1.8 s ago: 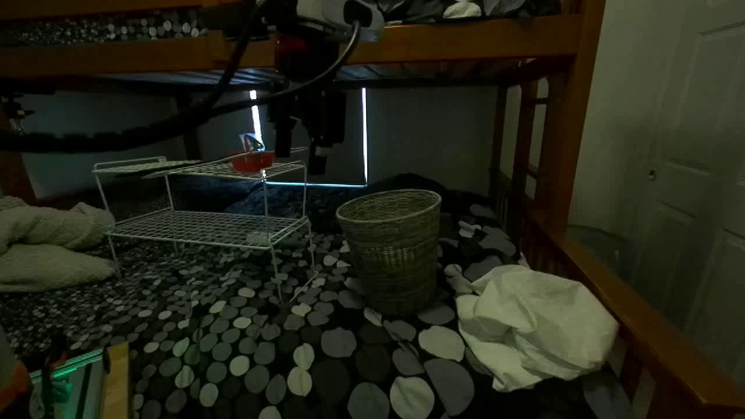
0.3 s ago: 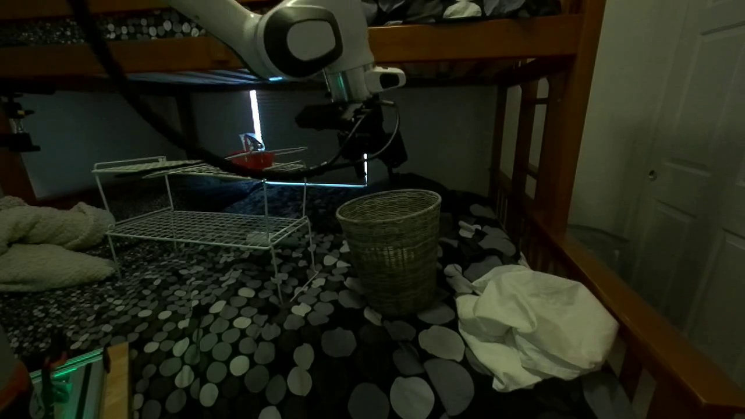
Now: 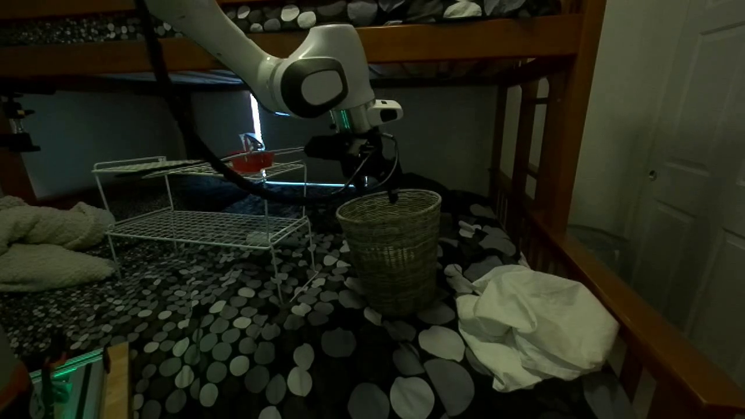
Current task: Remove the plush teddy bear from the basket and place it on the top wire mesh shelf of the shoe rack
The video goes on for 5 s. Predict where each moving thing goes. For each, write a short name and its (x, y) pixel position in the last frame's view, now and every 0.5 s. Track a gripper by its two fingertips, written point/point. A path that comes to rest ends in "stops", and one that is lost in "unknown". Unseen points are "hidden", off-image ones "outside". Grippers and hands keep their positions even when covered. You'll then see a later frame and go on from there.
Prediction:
white plush teddy bear: hidden hidden hidden hidden hidden hidden hidden hidden hidden (397, 158) (387, 131)
gripper: (394, 201)/(364, 195) (397, 199)/(367, 195) (404, 217)/(375, 215) (404, 220)/(374, 219) (404, 236)/(377, 236) (405, 258)/(378, 259) (406, 261)/(393, 262) (404, 261)/(403, 261) (407, 236)/(407, 236) (402, 169)/(402, 169) (385, 110)/(384, 110)

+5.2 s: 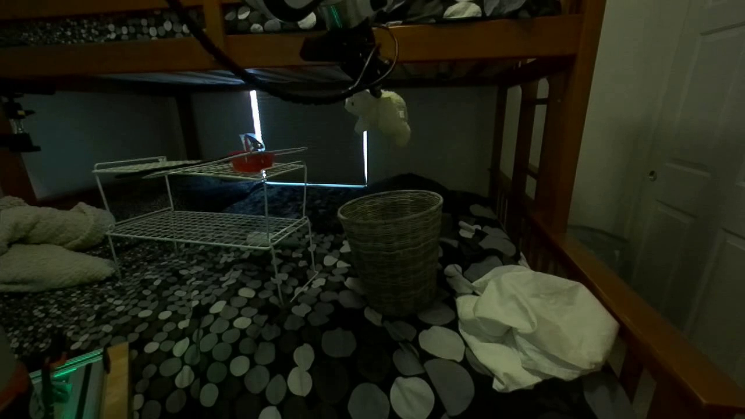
white plush teddy bear: (381, 114) (353, 102) (326, 91) (296, 77) (258, 54) (232, 71) (192, 66) (188, 64) (176, 68) (172, 76) (187, 80)
gripper: (378, 97)/(378, 97) (357, 91)/(356, 91) (331, 70)/(330, 70) (295, 64)/(294, 64) (263, 37)/(262, 37) (237, 62)/(236, 61) (200, 57)/(199, 56) (199, 52)/(198, 52) (178, 54)/(177, 54) (180, 66)/(179, 66) (192, 68)/(191, 68)

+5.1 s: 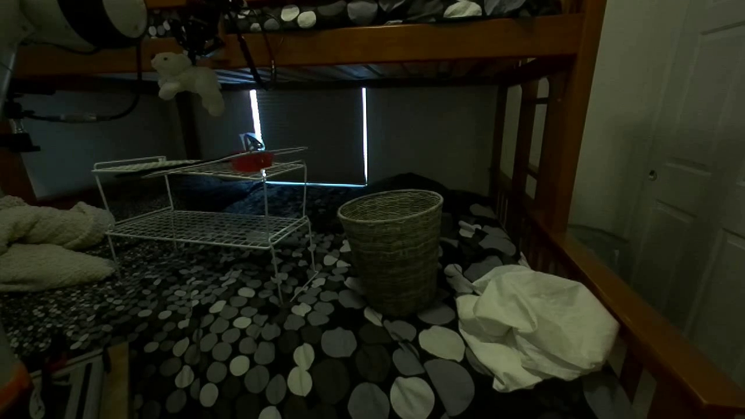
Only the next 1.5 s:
white plush teddy bear: (189, 80) (198, 80) (200, 80) (206, 138)
gripper: (194, 68)/(193, 68) (201, 68)/(200, 67) (204, 67)/(203, 67) (217, 72)/(201, 67)

